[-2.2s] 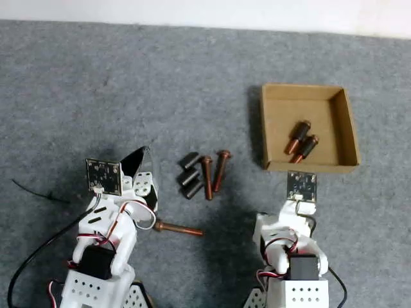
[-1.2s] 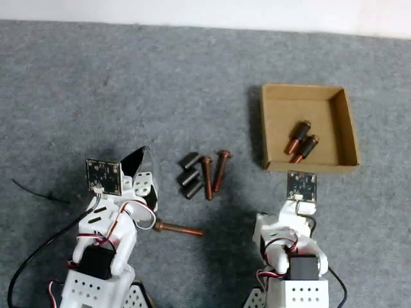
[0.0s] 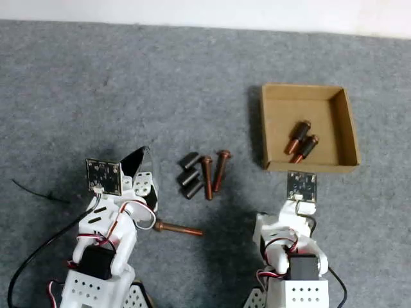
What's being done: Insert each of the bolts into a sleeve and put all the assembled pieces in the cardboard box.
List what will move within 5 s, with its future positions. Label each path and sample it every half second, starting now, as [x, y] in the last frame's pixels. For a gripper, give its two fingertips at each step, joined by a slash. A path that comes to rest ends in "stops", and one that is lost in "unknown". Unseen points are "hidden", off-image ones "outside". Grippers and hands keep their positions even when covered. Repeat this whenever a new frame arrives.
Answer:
left gripper: [144, 146]/[148, 148] [144, 146]/[148, 148] [144, 146]/[148, 148] [144, 146]/[148, 148] [144, 146]/[148, 148] [144, 146]/[148, 148] [144, 146]/[148, 148] [139, 152]/[143, 153] [130, 157]/[135, 158] stops
right gripper: [277, 216]/[283, 216] [277, 216]/[283, 216] [277, 216]/[283, 216] [277, 216]/[283, 216] [277, 216]/[283, 216] [277, 216]/[283, 216] [277, 216]/[283, 216] [282, 205]/[287, 206] [276, 182]/[281, 183] [250, 170]/[255, 170] [229, 166]/[236, 166]

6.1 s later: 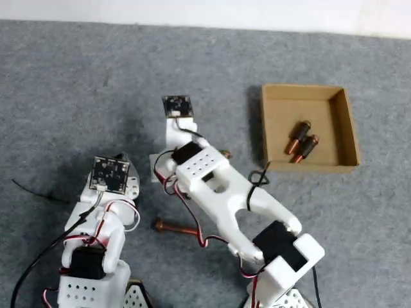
black sleeve: hidden hidden hidden hidden hidden hidden [247, 137] [274, 159] [283, 158] stops
left gripper: [120, 154]/[125, 155] [116, 154]/[121, 155] [116, 154]/[121, 155] [116, 154]/[121, 155] [116, 154]/[121, 155] [116, 154]/[121, 155] [116, 154]/[121, 155] [118, 153]/[122, 154] [119, 153]/[123, 153] [122, 145]/[127, 146] [162, 158]/[167, 160]
right gripper: [179, 167]/[199, 167] [179, 171]/[199, 170] [180, 176]/[198, 175] [187, 174]/[200, 174] [199, 159]/[211, 160] [213, 141]/[224, 142] [241, 138]/[252, 140] [266, 159]/[280, 162] [274, 159]/[289, 163] stops

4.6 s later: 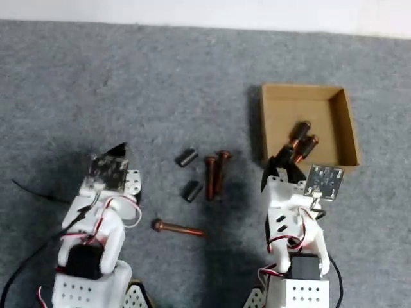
black sleeve: [192, 191] [192, 191] [192, 191] [192, 191] [191, 191] [179, 190] [175, 191] stops
copper bolt: [210, 177] [210, 177] [210, 177] [210, 177] [206, 176] [198, 170] [193, 165] stops
copper bolt: [221, 171] [221, 171] [221, 171] [224, 170] [214, 167] [213, 164] [209, 161] [211, 161] stops
left gripper: [123, 143]/[128, 144] [171, 162]/[176, 164] [197, 173]/[209, 179] [203, 173]/[222, 181] [196, 169]/[212, 176] [191, 165]/[206, 173] [186, 161]/[202, 168] [185, 161]/[201, 167] [185, 160]/[200, 167] [189, 157]/[202, 163] [194, 157]/[203, 163]

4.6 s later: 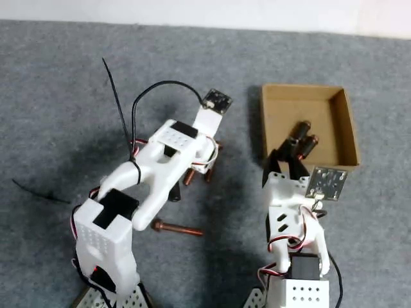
black sleeve: [286, 149] [286, 149] [286, 149] [286, 149] [272, 148] [247, 146] [224, 146] [209, 155] [199, 160] [194, 162] [191, 165]
copper bolt: [194, 165] [194, 168] hidden hidden [175, 157] [171, 147] [170, 138] [173, 136] [176, 137] [177, 138] [181, 143]
left gripper: [190, 156]/[203, 162] [194, 158]/[203, 163] [187, 158]/[195, 163] [178, 157]/[187, 162] [172, 148]/[184, 153] [166, 139]/[180, 142] [162, 131]/[177, 132] [160, 129]/[177, 127] [161, 129]/[178, 126] [161, 130]/[178, 127] [168, 133]/[184, 132]
right gripper: [276, 151]/[292, 155] [276, 151]/[292, 155] [276, 151]/[292, 155] [276, 151]/[292, 155] [262, 151]/[278, 153] [238, 150]/[253, 149] [215, 152]/[231, 147] [201, 161]/[215, 153] [192, 166]/[205, 158] [188, 171]/[200, 161] [185, 174]/[198, 163]

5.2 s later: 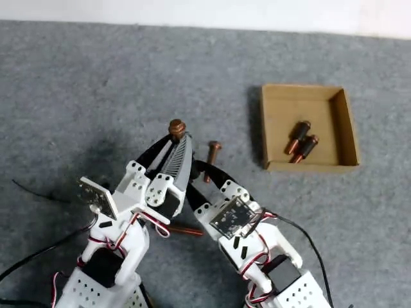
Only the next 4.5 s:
black sleeve: [191, 166] hidden hidden [215, 157] [244, 142] [250, 141] [264, 132] [277, 124] [292, 115] hidden
copper bolt: [184, 146] [191, 157] [203, 157] [215, 157] [243, 142] [250, 140] [264, 132] [277, 124] [291, 119] hidden
left gripper: [173, 135]/[187, 135] [183, 148]/[198, 148] [180, 145]/[206, 151] [177, 142]/[215, 153] [146, 131]/[179, 126] [143, 129]/[148, 130] [144, 135]/[148, 136] [145, 141]/[149, 142] stops
right gripper: [186, 175]/[198, 164] [191, 172]/[204, 162] [199, 166]/[213, 158] [208, 160]/[222, 154] [235, 145]/[250, 141] [242, 142]/[258, 139] [255, 135]/[271, 134] [268, 128]/[284, 128] [285, 117]/[299, 119] [284, 122]/[302, 126]

